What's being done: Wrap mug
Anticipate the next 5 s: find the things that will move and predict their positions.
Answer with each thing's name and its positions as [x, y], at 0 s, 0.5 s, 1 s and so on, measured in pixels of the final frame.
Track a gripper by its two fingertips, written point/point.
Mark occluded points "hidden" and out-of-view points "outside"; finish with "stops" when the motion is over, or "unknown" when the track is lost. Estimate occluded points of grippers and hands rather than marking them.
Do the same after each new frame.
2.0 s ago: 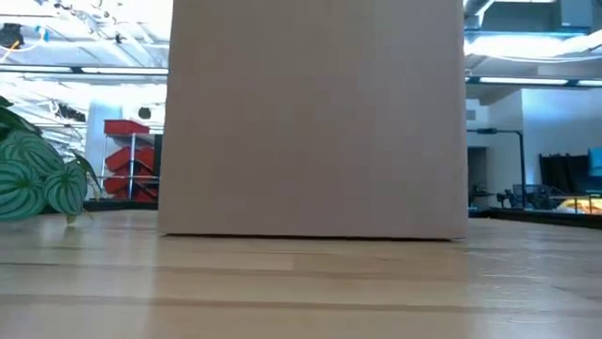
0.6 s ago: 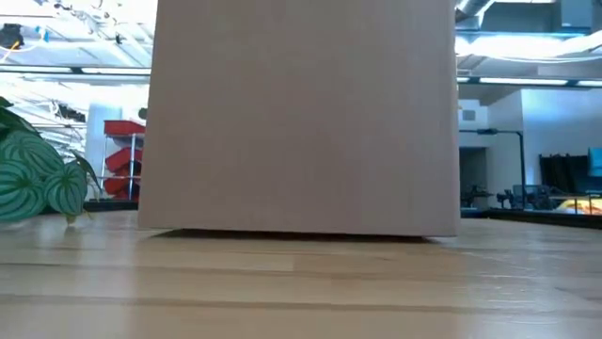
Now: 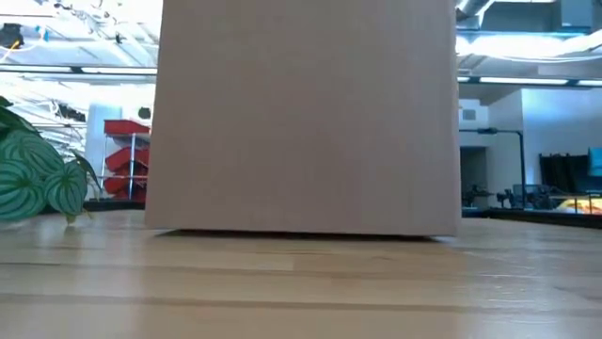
left gripper: outside outside outside outside outside outside [140, 4]/[143, 9] [151, 30]/[153, 36] [159, 64]/[160, 69] [161, 72]/[162, 76] [161, 72]/[162, 76]
right gripper: outside outside outside outside outside outside outside [511, 14]/[508, 18] [499, 32]/[496, 37] [497, 45]/[495, 50] [495, 67]/[493, 73]

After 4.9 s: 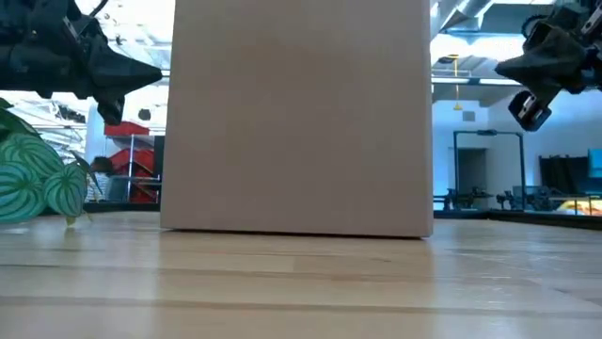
left gripper: [161, 72]/[162, 76] [161, 72]/[162, 76] [161, 72]/[162, 76] [161, 72]/[162, 76] [161, 72]/[162, 76] [155, 67]/[155, 72] [151, 66]/[150, 72] [151, 66]/[149, 72] [146, 61]/[144, 67] [141, 56]/[139, 62] [138, 53]/[136, 58]
right gripper: [498, 65]/[496, 71] [484, 77]/[483, 82] [473, 87]/[472, 91] stops

